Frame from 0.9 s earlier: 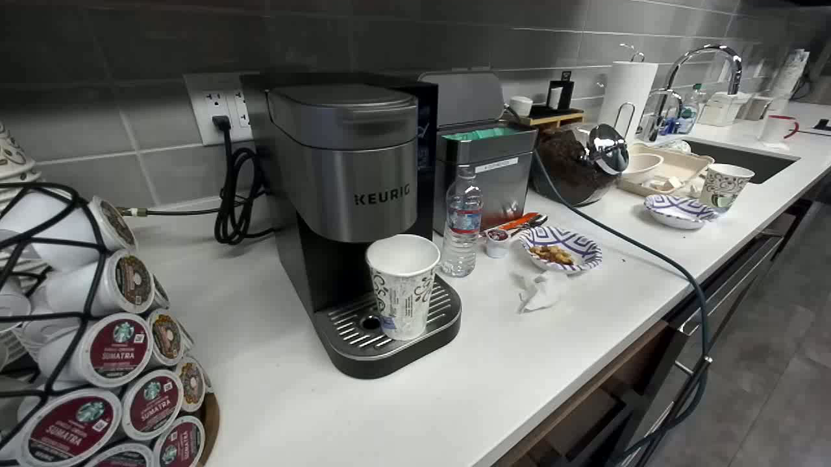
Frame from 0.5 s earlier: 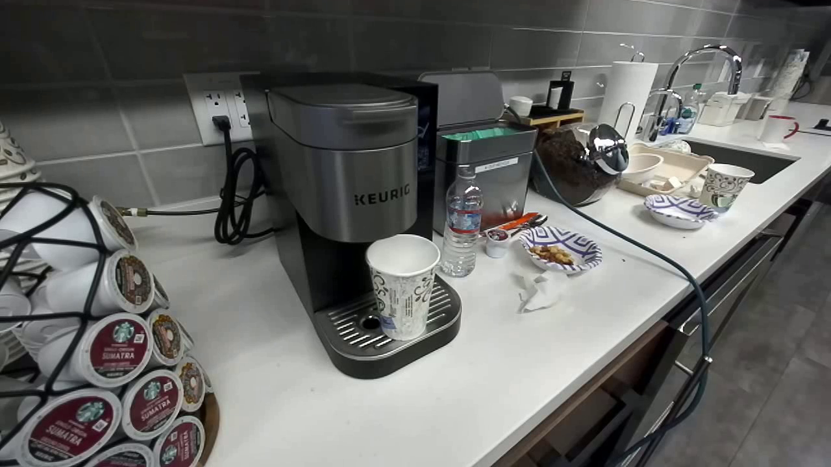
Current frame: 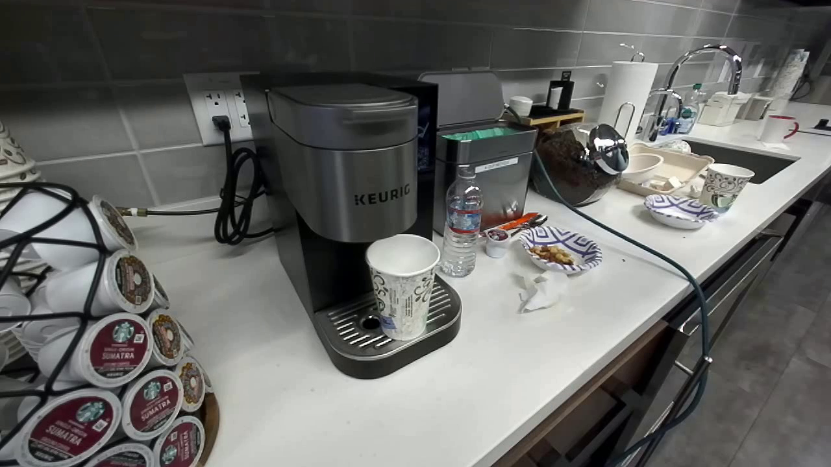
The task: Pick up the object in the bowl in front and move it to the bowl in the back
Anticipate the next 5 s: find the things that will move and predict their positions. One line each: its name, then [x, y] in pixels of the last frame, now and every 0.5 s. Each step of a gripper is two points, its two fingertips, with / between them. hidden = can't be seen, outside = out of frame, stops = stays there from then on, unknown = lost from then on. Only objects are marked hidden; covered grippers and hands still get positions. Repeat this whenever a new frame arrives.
small brown food piece: [669, 213] [669, 213] [669, 213] [669, 213] [669, 213] [669, 213] [669, 213] [669, 213] [669, 213] [668, 212] [672, 195]
gripper: outside [818, 166]/[793, 171] [767, 168]/[734, 165] [743, 171]/[709, 169] [713, 198]/[681, 197] [700, 197]/[669, 194] [700, 199]/[669, 196] [692, 213]/[663, 211] [674, 215]/[656, 214] [672, 215]/[659, 214] [670, 210]/[666, 210]

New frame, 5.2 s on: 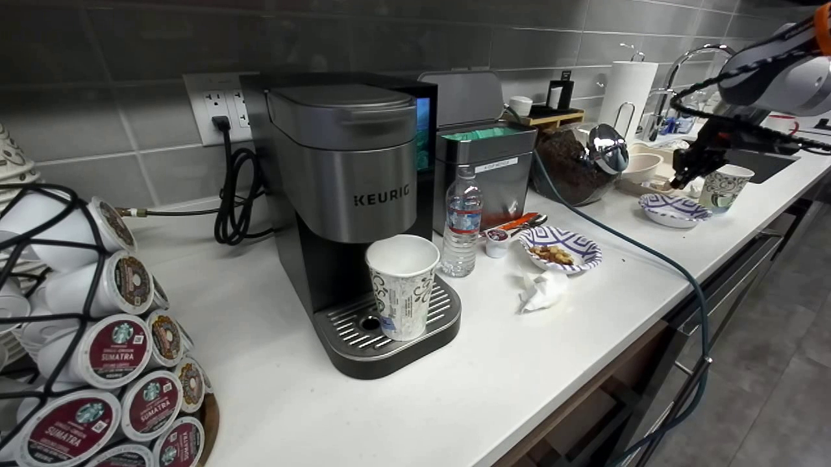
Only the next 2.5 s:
small brown food piece: [675, 185] [661, 149] [634, 141] [642, 143] [636, 169] hidden
gripper: [679, 189]/[675, 188] [666, 147]/[662, 145] [627, 138]/[623, 137] [653, 136]/[643, 135] [677, 133]/[649, 132] [747, 132]/[721, 129]

